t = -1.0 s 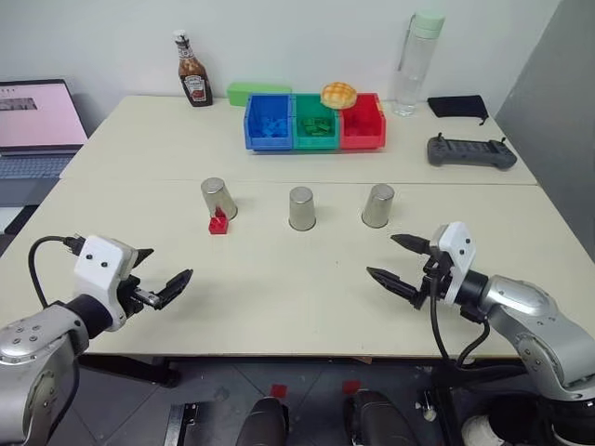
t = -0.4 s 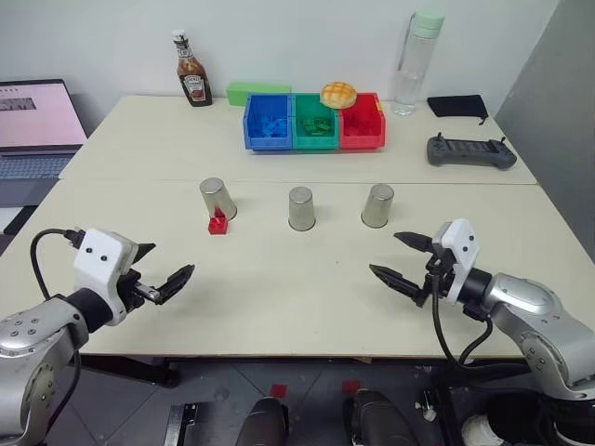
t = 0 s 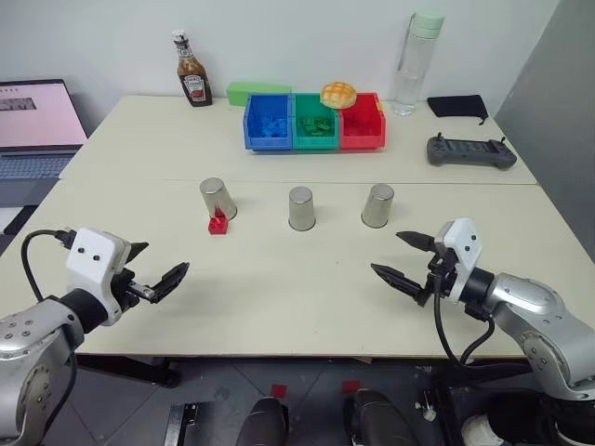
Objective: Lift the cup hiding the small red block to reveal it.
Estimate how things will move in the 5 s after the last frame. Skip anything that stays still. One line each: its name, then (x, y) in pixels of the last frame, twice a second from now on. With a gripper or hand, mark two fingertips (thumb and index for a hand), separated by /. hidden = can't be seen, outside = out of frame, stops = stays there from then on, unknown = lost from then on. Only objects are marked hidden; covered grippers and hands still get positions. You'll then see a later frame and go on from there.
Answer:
steel cup: (218, 199) (218, 199) (218, 199) (207, 185) (213, 215) (307, 208) (307, 208) (307, 208) (307, 208) (305, 208) (301, 207)
steel cup: (301, 208) (301, 208) (301, 208) (301, 208) (301, 208) hidden (214, 207) stops
left gripper: (189, 263)/(149, 243) (192, 267)/(154, 244) (190, 265)/(153, 243) (190, 265)/(154, 243) (191, 266)/(155, 243) (192, 265)/(156, 242) (195, 264)/(160, 240) (209, 260)/(178, 230) (226, 263)/(198, 232) (224, 259)/(195, 228) (219, 259)/(191, 230)
right gripper: (371, 264)/(396, 233) (376, 268)/(401, 238) (381, 270)/(406, 242) (379, 271)/(405, 241) (377, 273)/(403, 242) (377, 273)/(402, 242) (374, 271)/(399, 242) (335, 236)/(361, 209) (304, 214)/(328, 193) (292, 208)/(314, 191) (289, 209)/(310, 194)
hand on the left: outside outside (240, 177)/(199, 157) (215, 186)/(188, 172) (220, 220)/(192, 211) (322, 220)/(296, 204) outside outside outside outside outside
hand on the right: outside outside outside outside (297, 194)/(271, 200) (216, 195)/(192, 196) (477, 102)/(467, 87) outside outside outside outside

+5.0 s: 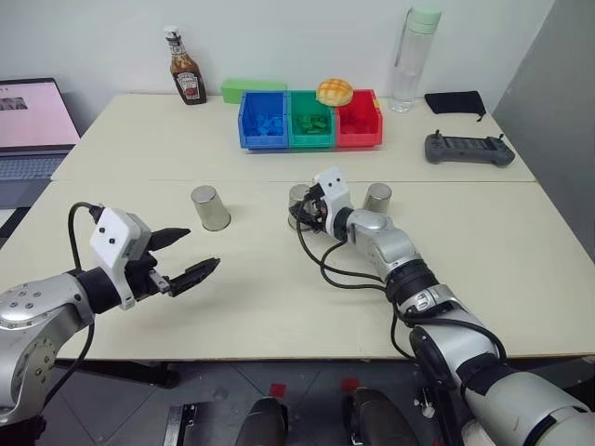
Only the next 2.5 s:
steel cup: (301, 207) (325, 177) (344, 207) stops
left gripper: (219, 259)/(191, 230) (223, 256)/(194, 227) (230, 254)/(202, 224) (223, 259)/(194, 229) (216, 264)/(187, 235) (212, 267)/(182, 238)
right gripper: (289, 209)/(310, 194) (312, 179)/(336, 167) (331, 209)/(354, 195) (340, 224)/(365, 205) (350, 238)/(376, 214) (355, 247)/(382, 220)

